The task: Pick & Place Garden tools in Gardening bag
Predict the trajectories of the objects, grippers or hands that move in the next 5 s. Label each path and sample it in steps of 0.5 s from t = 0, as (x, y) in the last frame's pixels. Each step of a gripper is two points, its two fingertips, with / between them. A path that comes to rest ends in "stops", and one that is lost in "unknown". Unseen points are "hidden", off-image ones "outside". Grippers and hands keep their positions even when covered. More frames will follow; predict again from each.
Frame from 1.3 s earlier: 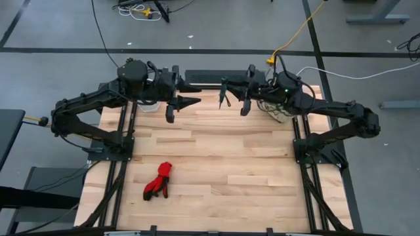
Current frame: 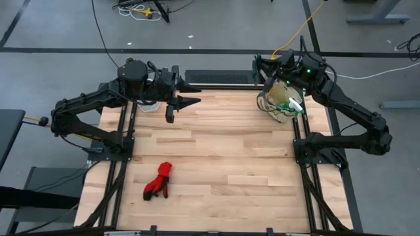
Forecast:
dark pruning shears: (256, 71) (265, 71) (275, 71) (284, 71) (284, 72) (283, 73) (280, 76) (275, 86) (273, 89) (273, 91) (273, 95)
robot's right gripper: (258, 63)/(259, 61) (261, 66)/(262, 64) (275, 64)/(276, 63) (288, 66)/(290, 65) (289, 69)/(291, 68) (287, 69)/(289, 68) (285, 70)/(286, 69) (279, 78)/(280, 78) (277, 81)/(279, 80) (277, 82)/(278, 81) (275, 85)/(279, 82)

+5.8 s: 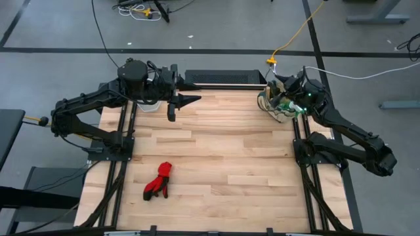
robot's left gripper: (201, 88)/(201, 97) (198, 97)/(198, 105) (196, 112)/(197, 120) (191, 135)/(191, 143) (185, 153)/(186, 160) (181, 179)/(181, 187) (170, 191)/(167, 199) (163, 191)/(156, 196) (160, 187)/(152, 190) (156, 183)/(148, 184) (164, 186)/(156, 187)
robot's right gripper: (268, 82)/(274, 76) (262, 86)/(269, 77) (260, 88)/(267, 78) stops

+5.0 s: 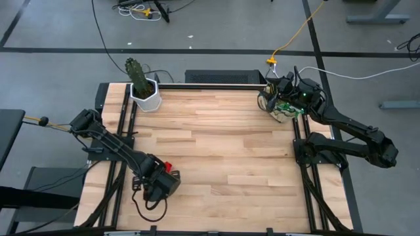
robot's left gripper: (164, 186)/(156, 187) (167, 186)/(159, 186) (168, 186)/(159, 187) (170, 186)/(155, 188) (161, 188)/(146, 186) (163, 187)/(149, 185) (162, 189)/(151, 187) (159, 189)/(154, 188) (157, 189)/(156, 189) stops

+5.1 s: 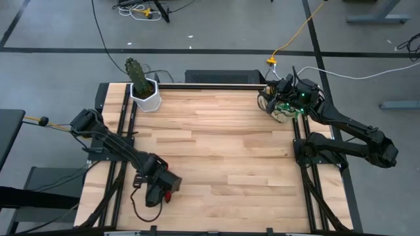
red and black glove: (162, 186) (167, 186) (178, 174) (192, 159) (207, 142) (218, 124) (224, 115) (230, 106) (234, 101) stops
robot's left gripper: (159, 191)/(159, 191) (162, 191)/(162, 191) (174, 173)/(174, 173) (191, 157)/(191, 157) (206, 138)/(206, 138) (218, 111)/(218, 111) (224, 96)/(224, 96) (227, 92)/(227, 92) stops
robot's right gripper: (258, 90)/(264, 82) (258, 90)/(264, 82) (258, 91)/(264, 82) (258, 91)/(264, 82) (256, 94)/(261, 85) (254, 97)/(256, 87) (255, 101)/(255, 89) (255, 104)/(255, 92) (257, 101)/(255, 86) (248, 106)/(246, 88) (243, 110)/(241, 91)

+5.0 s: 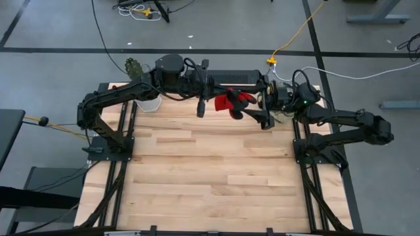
red and black glove: (234, 102) (233, 102) (232, 102) (232, 102) (232, 103) (232, 103) (233, 103) (233, 103) (235, 101) (241, 96) (247, 91)
robot's left gripper: (229, 91)/(229, 91) (229, 91)/(229, 91) (229, 91)/(229, 91) (229, 91)/(229, 91) (229, 91)/(229, 91) (229, 91)/(229, 91) (229, 91)/(229, 91) (229, 89)/(229, 93) (225, 85)/(225, 90) (214, 78)/(214, 83) (211, 79)/(211, 80)
robot's right gripper: (243, 110)/(241, 91) (240, 108)/(239, 89) (238, 109)/(236, 90) (237, 106)/(236, 92) (237, 104)/(236, 95) (238, 101)/(238, 96) (238, 100)/(238, 98) (238, 100)/(238, 98) (239, 99)/(239, 97) (247, 92)/(247, 90) (249, 89)/(249, 87)

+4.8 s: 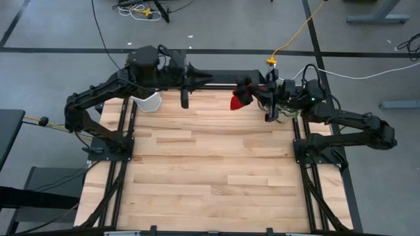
red and black glove: (245, 92) (251, 88) (261, 85) (273, 85) (279, 85) (285, 86) (284, 84) (286, 82) (281, 83) (279, 84) (278, 85)
robot's left gripper: (212, 76)/(212, 79) (212, 82)/(212, 83) stops
robot's right gripper: (249, 89)/(249, 87) (251, 86)/(252, 84) (267, 83)/(267, 82) (281, 84)/(282, 84) (289, 85)/(289, 84) (292, 84)/(292, 84) (289, 81)/(290, 81) (293, 81)/(293, 81) (287, 80)/(287, 80) stops

